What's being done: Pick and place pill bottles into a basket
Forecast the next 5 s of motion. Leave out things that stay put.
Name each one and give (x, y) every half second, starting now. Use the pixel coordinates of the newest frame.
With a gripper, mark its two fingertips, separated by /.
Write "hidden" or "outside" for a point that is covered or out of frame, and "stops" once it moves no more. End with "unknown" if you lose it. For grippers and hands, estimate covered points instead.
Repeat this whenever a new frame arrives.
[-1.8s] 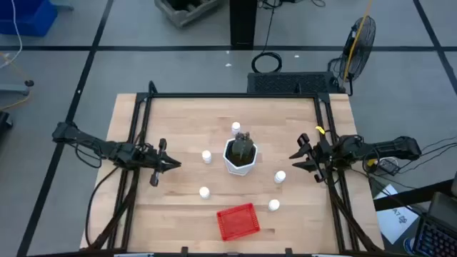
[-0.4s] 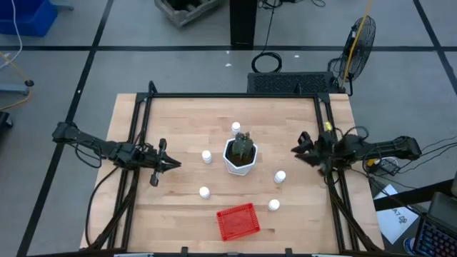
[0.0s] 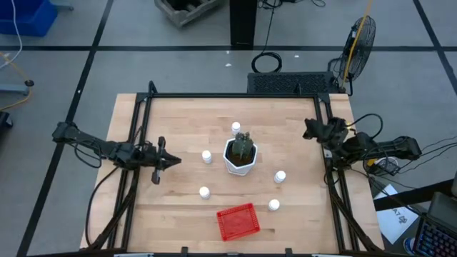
white pill bottle: (280, 177) (280, 177) (280, 177) (280, 177) (280, 177) hidden hidden hidden (274, 186) (264, 194) (254, 212)
robot's right gripper: (311, 121)/(306, 121) (306, 113)/(304, 111) (274, 142)/(280, 135) (274, 168)/(282, 157) (276, 179)/(285, 170) (275, 179)/(284, 172) (275, 177)/(281, 171) (276, 177)/(280, 173) (273, 185)/(276, 181) (266, 192)/(266, 186) (255, 217)/(256, 209)

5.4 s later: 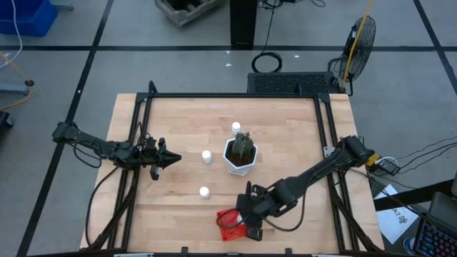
robot's right gripper: (243, 223)/(245, 215) (244, 222)/(246, 214) (244, 223)/(246, 216) (243, 220)/(245, 213) (240, 218)/(243, 211) (240, 218)/(242, 211) (241, 221)/(243, 214) (239, 225)/(243, 214) (244, 222)/(248, 211) (265, 219)/(267, 206) (265, 213)/(269, 200)

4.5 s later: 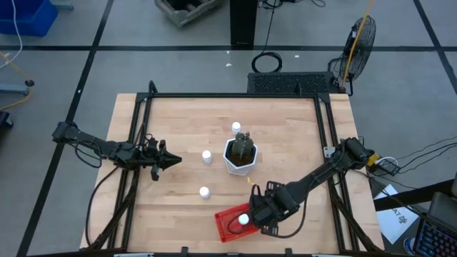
white pill bottle: hidden hidden (273, 206) (273, 206) hidden hidden hidden hidden (259, 209) (249, 211) (231, 214)
robot's right gripper: (265, 219)/(267, 206) (265, 213)/(269, 200) (273, 212)/(278, 201) (274, 211)/(281, 202) (268, 209)/(276, 198) (270, 210)/(277, 199) (267, 210)/(273, 202) (269, 210)/(273, 205) (264, 211)/(267, 205) (245, 217)/(248, 210) (226, 220)/(229, 212)

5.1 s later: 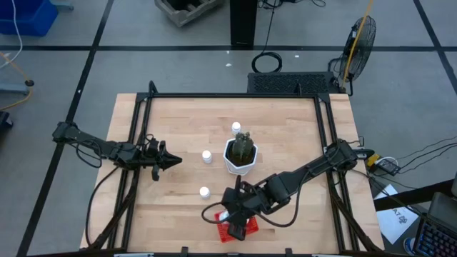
white pill bottle: (227, 215) hidden hidden hidden hidden hidden hidden (241, 212) stops
robot's left gripper: (182, 160)/(182, 162) (182, 160)/(182, 162) (182, 161)/(182, 162) (182, 161)/(182, 162) (182, 161)/(182, 162) (182, 161)/(182, 162) (180, 157)/(180, 158) (176, 153)/(176, 154) (176, 153)/(175, 154) (176, 149)/(175, 149) (177, 145)/(176, 145)
robot's right gripper: (226, 220)/(229, 212) (228, 224)/(230, 217) (229, 219)/(231, 212) (233, 216)/(234, 208) (237, 216)/(239, 209) (237, 218)/(240, 207) (230, 215)/(235, 204) (245, 201)/(250, 191) (266, 183)/(271, 175) (283, 174)/(280, 168) (297, 174)/(292, 168)

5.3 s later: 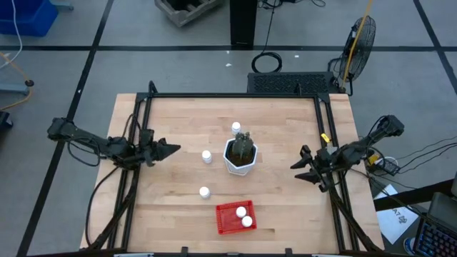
robot's left gripper: (182, 147)/(181, 148) (191, 144)/(192, 152) (195, 159)/(194, 174) (199, 177)/(198, 191) (202, 184)/(200, 198) (207, 186)/(206, 200) (207, 185)/(205, 199) (203, 185)/(202, 199) (206, 186)/(205, 199) (206, 189)/(206, 196) (205, 192)/(205, 199)

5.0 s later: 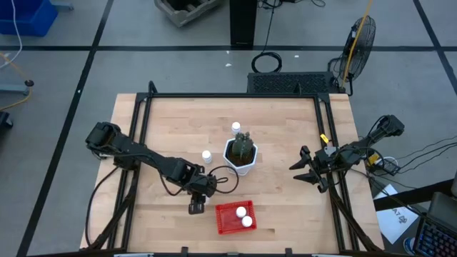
white pill bottle: (206, 197) (217, 208) (221, 214) (224, 219) (227, 216) (228, 206) hidden hidden hidden hidden hidden
robot's left gripper: (205, 192)/(205, 199) (218, 201)/(216, 210) (223, 210)/(221, 220) (225, 220)/(224, 229) (226, 206)/(225, 215) (227, 201)/(226, 209) (227, 202)/(227, 211) (228, 202)/(227, 211) (228, 203)/(228, 213) stops

